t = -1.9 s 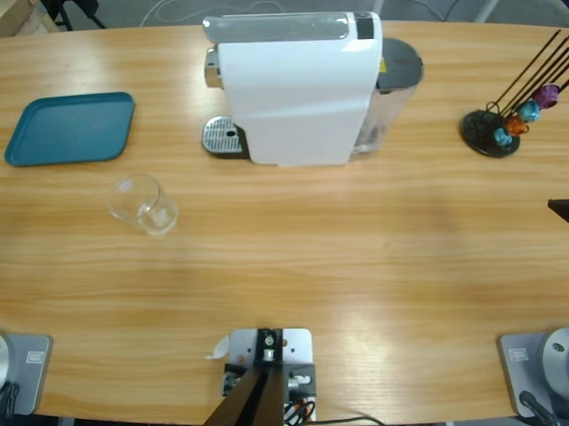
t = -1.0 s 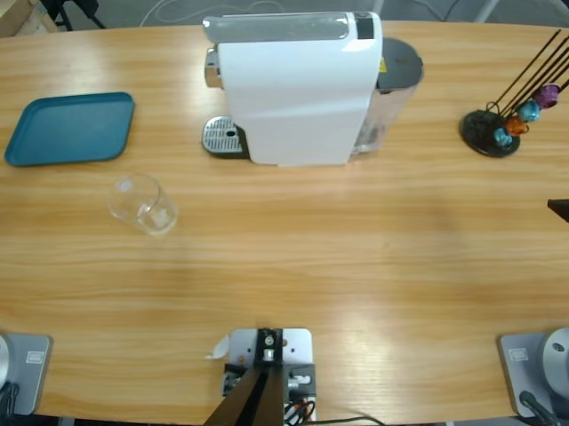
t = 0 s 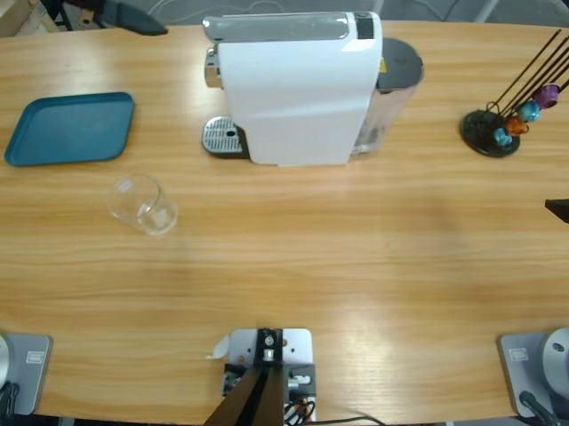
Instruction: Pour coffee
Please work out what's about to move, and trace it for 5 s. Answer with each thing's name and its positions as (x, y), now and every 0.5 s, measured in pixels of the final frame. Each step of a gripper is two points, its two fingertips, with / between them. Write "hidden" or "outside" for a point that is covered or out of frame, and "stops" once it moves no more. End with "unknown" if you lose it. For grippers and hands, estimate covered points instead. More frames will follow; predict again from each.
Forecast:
silver coffee machine lever: (276, 28) (276, 28) (276, 28) (276, 28) (317, 8) (346, 7) stops
robot's left gripper: (138, 11)/outside (167, 10)/outside outside (182, 8)/(182, 8) outside outside outside outside/(27, 195) outside outside outside
robot's right gripper: (564, 195)/outside (558, 196)/outside (552, 197)/outside (552, 197)/outside (552, 197)/outside (564, 195)/outside outside (548, 115)/outside (535, 112)/outside (537, 106)/outside (549, 106)/(549, 106)

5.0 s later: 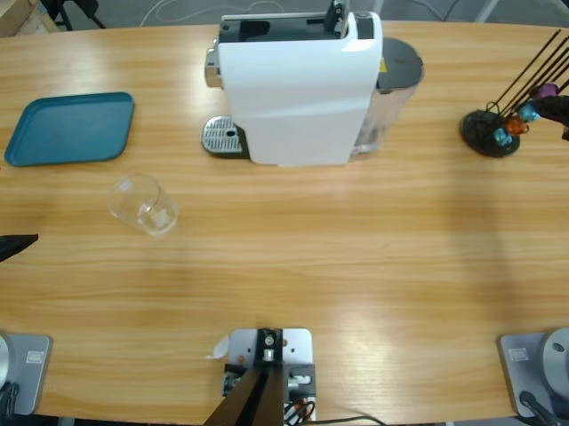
purple coffee capsule: (546, 96) (546, 96) (546, 96) (546, 96) (545, 94) (544, 92) (543, 91) hidden (416, 44) (283, 21) (228, 5)
robot's right gripper: (549, 106)/(549, 106) (522, 107)/outside (520, 108)/outside (538, 101)/(566, 102) (553, 101)/(553, 101) (546, 99)/(546, 99) (558, 94)/(558, 94) outside (513, 41)/(513, 41) (218, 34)/(218, 34) outside

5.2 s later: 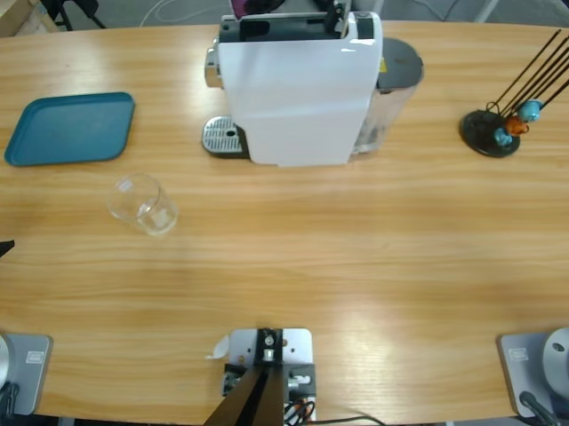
purple coffee capsule: (244, 4) (236, 4) (228, 4) (252, 12) (239, 22) (245, 24) hidden hidden hidden hidden hidden
robot's right gripper: outside outside outside (259, 9)/(259, 9) (247, 17)/(247, 17) (240, 51)/outside (239, 19)/(239, 19) (251, 36)/(251, 36) outside outside outside

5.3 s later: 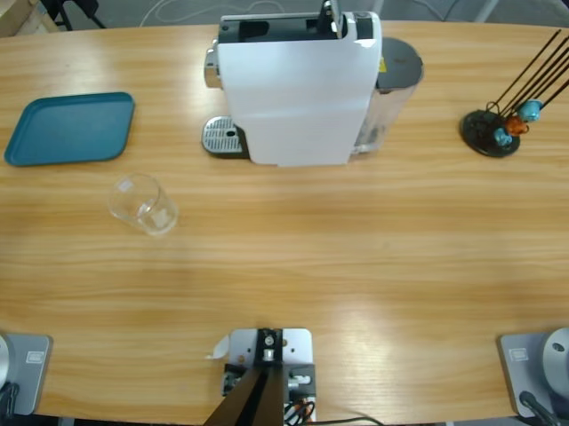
clear glass cup: (143, 204) (143, 204) (143, 204) (143, 204) (143, 204) (143, 204) (142, 203) (136, 197) (127, 194) (117, 147) (147, 119)
silver coffee machine lever: (335, 7) (281, 9) (272, 21) (276, 28) stops
robot's left gripper: outside outside outside outside outside/(13, 182) (56, 184)/(94, 214) (100, 193)/(140, 223) (108, 185)/(132, 195) (118, 190)/(118, 190) (86, 137)/(86, 137) (126, 97)/(126, 97)
robot's right gripper: outside outside (239, 30)/(239, 30) (218, 37)/(289, 26) (425, 48)/(496, 1) (471, 105)/(538, 61) (469, 101)/(537, 60) (469, 101)/(537, 59) (469, 100)/(536, 58) (476, 100)/(546, 54) (510, 126)/outside

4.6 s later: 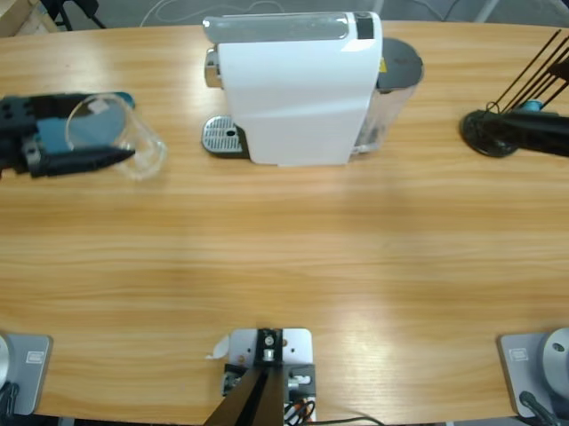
clear glass cup: (115, 135) (155, 114) (179, 116) (196, 114) (209, 111) (211, 113) stops
robot's left gripper: (82, 118)/(82, 118) (136, 96)/(136, 96) (168, 94)/(168, 94) (184, 97)/(184, 97) (197, 90)/(197, 90) (199, 92)/(199, 92) (203, 94)/(203, 94) (197, 77)/(209, 117) (166, 75)/(182, 114) (43, 109)/(82, 142) (49, 148)/(80, 186)
robot's right gripper: (488, 115)/(556, 63) (508, 126)/outside (493, 137)/(559, 83) (487, 141)/(553, 89) (487, 143)/(555, 91) (486, 146)/(553, 96) (485, 144)/(552, 93) (482, 139)/(549, 89) (482, 138)/(549, 89) outside outside

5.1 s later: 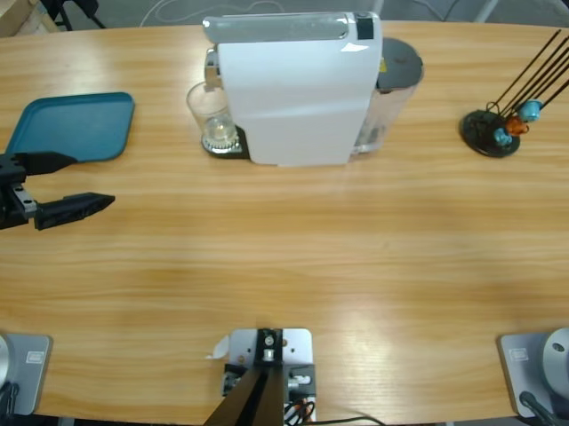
robot's left gripper: (48, 151)/(80, 189) (32, 139)/(69, 173) (32, 137)/(69, 170) (32, 136)/(69, 170) (32, 135)/(69, 169) (31, 135)/(69, 169) (31, 133)/(68, 167) (40, 117)/(78, 150) (49, 87)/(86, 120) (49, 69)/(87, 106) (20, 50)/(55, 91)
robot's right gripper: outside outside (357, 0)/(357, 0) outside (359, 3)/(359, 3) (337, 15)/outside outside outside (394, 11)/outside (441, 72)/(504, 34) (468, 117)/(530, 78)

